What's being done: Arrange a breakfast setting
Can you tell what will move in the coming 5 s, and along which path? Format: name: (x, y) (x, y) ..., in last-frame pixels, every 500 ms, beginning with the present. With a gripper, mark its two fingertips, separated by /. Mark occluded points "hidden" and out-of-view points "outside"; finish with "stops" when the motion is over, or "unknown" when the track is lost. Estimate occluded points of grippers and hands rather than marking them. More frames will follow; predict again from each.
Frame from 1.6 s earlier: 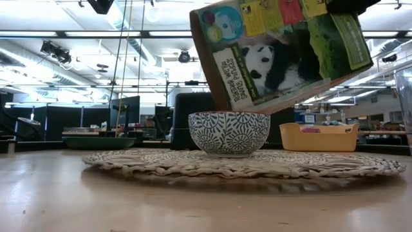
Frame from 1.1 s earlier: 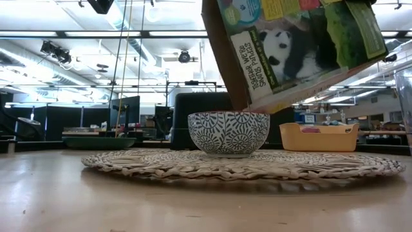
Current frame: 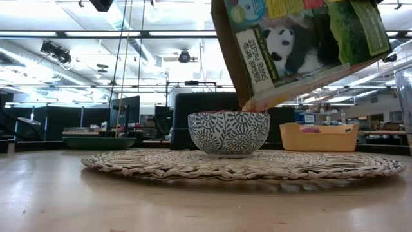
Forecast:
panda cereal box: (300, 41) (293, 41) (285, 42) (288, 30) (299, 8) (302, 0) (299, 0) hidden hidden hidden hidden
robot's right gripper: outside/(329, 5) outside outside/(314, 11) outside/(317, 4) outside outside outside outside outside outside outside

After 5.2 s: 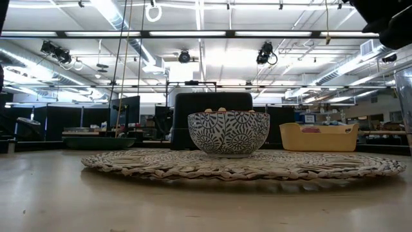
panda cereal box: hidden hidden hidden (222, 0) (190, 0) (108, 0) (16, 0) hidden hidden hidden hidden

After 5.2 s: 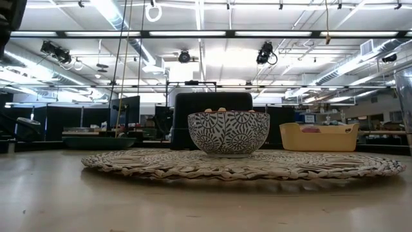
dark green plate: (99, 143) (99, 143) (99, 143) (99, 143) (99, 143) (100, 140) (105, 126) (110, 111) (110, 97) (97, 96) (91, 101)
robot's left gripper: outside outside outside (153, 61)/(155, 53) (131, 124)/(139, 124) (114, 142)/(121, 145) (117, 143)/(118, 144) (122, 119)/(122, 119) (79, 79)/(77, 78) outside outside
robot's right gripper: outside outside outside outside outside/(221, 9) outside/(222, 11) outside/(221, 11) outside outside/(254, 5) outside/(252, 14) (260, 7)/(254, 22)

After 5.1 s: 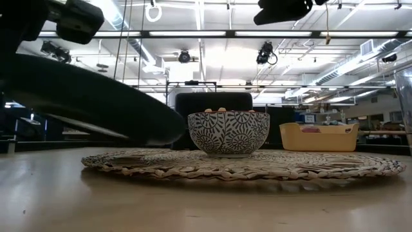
patterned ceramic bowl: (229, 133) (229, 133) (229, 133) (229, 133) (231, 133) (237, 132) (244, 130) (251, 133) stops
dark green plate: (90, 102) (89, 127) (91, 138) (92, 141) (96, 141) (105, 142) stops
round woven placemat: (243, 165) (243, 165) (243, 165) (243, 165) (246, 165) (252, 164) stops
robot's left gripper: outside (19, 78)/outside (65, 68)/(36, 65) (94, 54)/(74, 50) (95, 54)/(74, 49) (95, 54)/(74, 50) (90, 53)/(69, 48) (86, 52)/(63, 46) (92, 47)/(70, 40) (94, 66)/(52, 51) (113, 121)/(108, 121)
robot's right gripper: (259, 8)/(254, 23) (263, 75)/(250, 81) (278, 106)/(255, 105) (273, 120)/(256, 116) (262, 124)/(255, 123) (259, 124)/(258, 124) (262, 123)/(261, 123) (262, 125)/(261, 125) (259, 123)/(257, 123) (264, 110)/(255, 108) (257, 60)/(251, 61)

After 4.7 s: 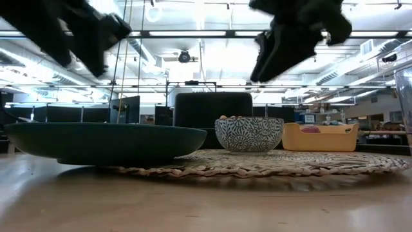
dark green plate: (105, 142) (105, 142) (89, 143) (136, 130) (156, 117) (160, 137) (164, 143) (170, 146) stops
robot's left gripper: (109, 79)/(83, 72) (101, 140)/(98, 141) (93, 147)/(91, 146) (121, 129)/(122, 129) (127, 127)/(128, 126) (135, 132)/(137, 130) (140, 136)/(142, 134) (138, 126)/(143, 115) (178, 48)/(177, 31) (200, 12)/(195, 1) (213, 14)/(208, 4)
robot's right gripper: (259, 83)/(253, 83) (259, 58)/(253, 60) (259, 57)/(253, 59) (251, 49)/(246, 52) (248, 50)/(243, 54) (247, 49)/(243, 53) (246, 47)/(242, 51) (248, 39)/(242, 42) (258, 21)/(254, 26) (268, 12)/(267, 15) (330, 49)/(328, 54)

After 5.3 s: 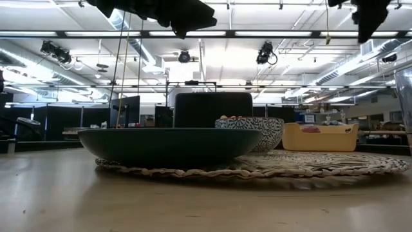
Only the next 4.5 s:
clear plastic cup: (411, 115) (411, 115) (411, 115) (411, 115) (411, 115) (411, 115) (411, 114) (409, 111) (391, 110) (382, 110)
robot's left gripper: (216, 22)/(213, 13) (215, 24)/(213, 12) (209, 30)/(208, 17) stops
robot's right gripper: (363, 38)/(363, 45) (408, 6)/outside outside outside outside outside outside outside outside outside

